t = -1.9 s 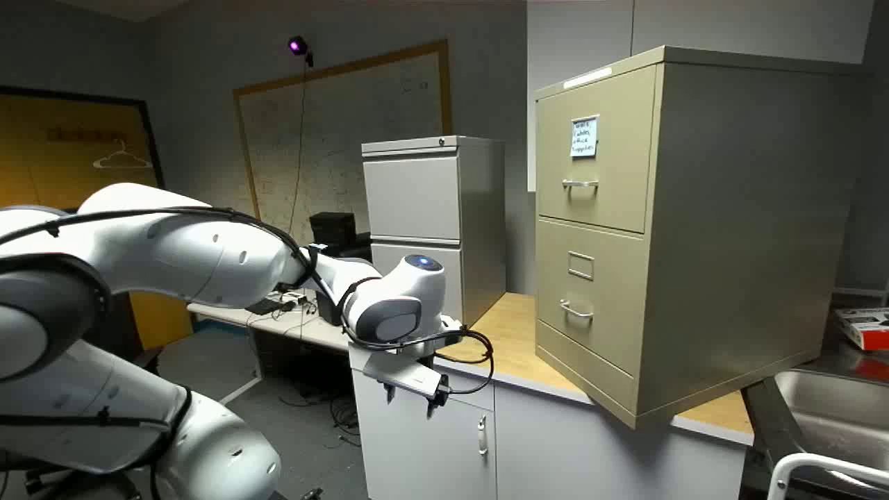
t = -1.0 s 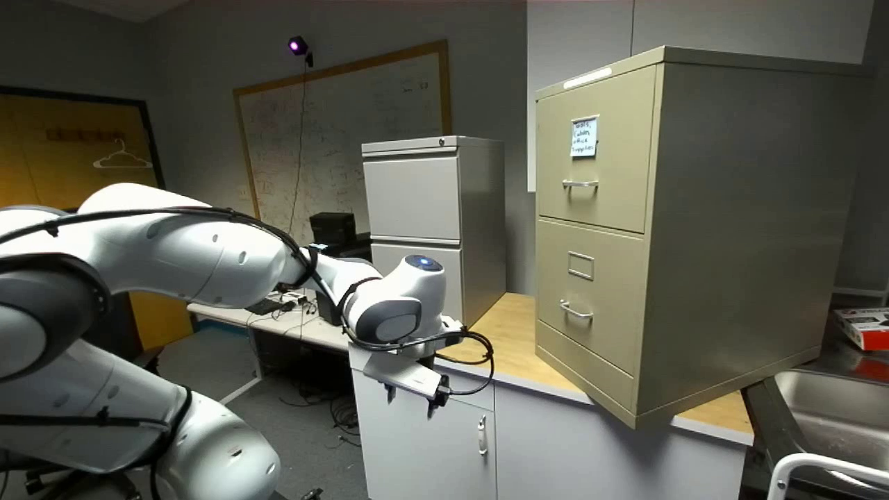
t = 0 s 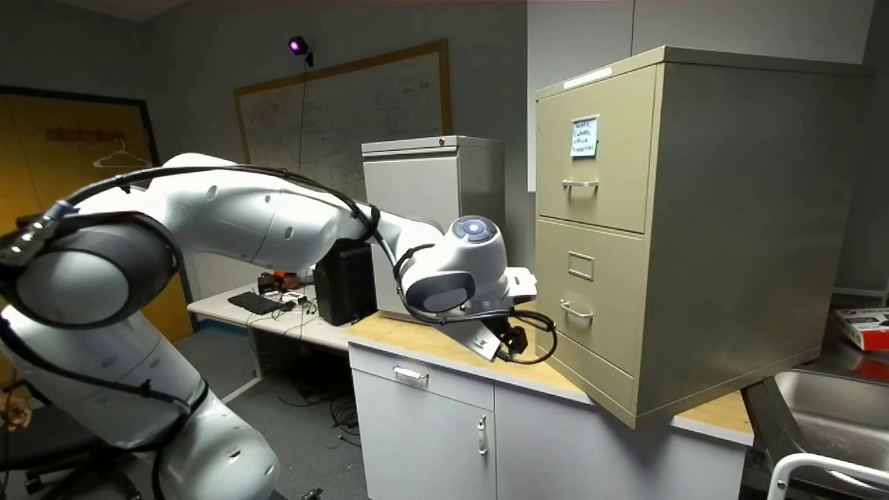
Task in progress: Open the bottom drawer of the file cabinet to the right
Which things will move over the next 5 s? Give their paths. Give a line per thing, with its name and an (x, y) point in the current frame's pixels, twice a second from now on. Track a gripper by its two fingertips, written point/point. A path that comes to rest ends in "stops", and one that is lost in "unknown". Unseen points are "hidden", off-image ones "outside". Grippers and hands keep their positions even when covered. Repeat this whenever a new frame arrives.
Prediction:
gripper: (513, 354)/(480, 335) (561, 322)/(534, 296) (592, 322)/(569, 293) (598, 328)/(580, 297) (596, 346)/(582, 316) (590, 326)/(584, 315) (572, 278)/(572, 278) (576, 297)/(563, 284) (598, 339)/(576, 310) (610, 346)/(595, 312) (603, 347)/(592, 312)

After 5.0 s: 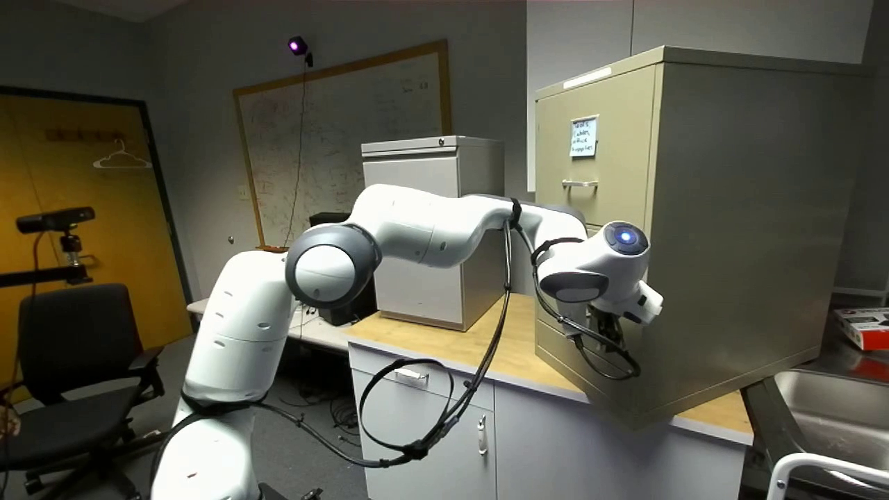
beige file cabinet drawer: (586, 289) (586, 289) (586, 289) (586, 289) (586, 289) (586, 289) (586, 289) (581, 293) (573, 299) (565, 305) (556, 309)
gripper: (603, 347)/(592, 312) (598, 341)/(587, 308) (595, 342)/(584, 310) (593, 346)/(581, 319) (584, 328)/(580, 317) (582, 323)/(580, 318) (582, 323)/(580, 317) (576, 325)/(572, 319) (556, 331)/(553, 324) (531, 337)/(528, 331) (504, 345)/(501, 338)

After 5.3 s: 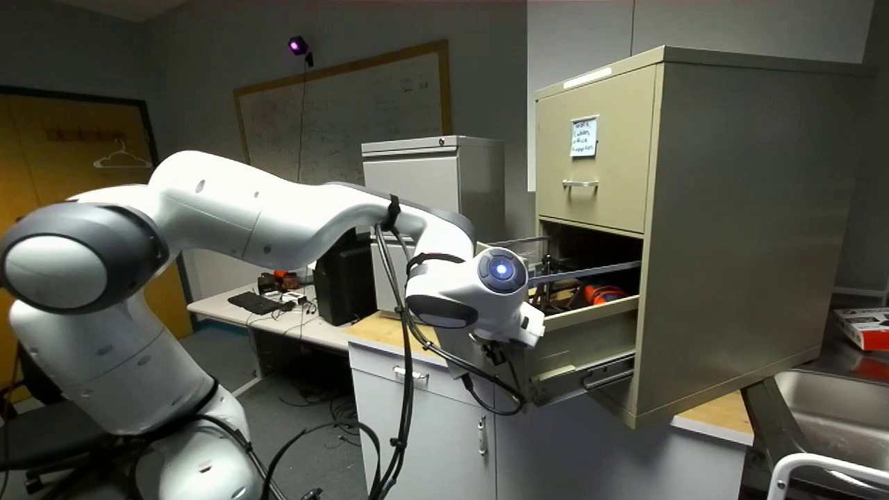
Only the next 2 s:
beige file cabinet drawer: (550, 312) (541, 317) (536, 318) stops
gripper: (484, 352)/(481, 343) (465, 361)/(459, 347) (462, 361)/(456, 347) (454, 362)/(447, 349) (453, 353)/(445, 342)

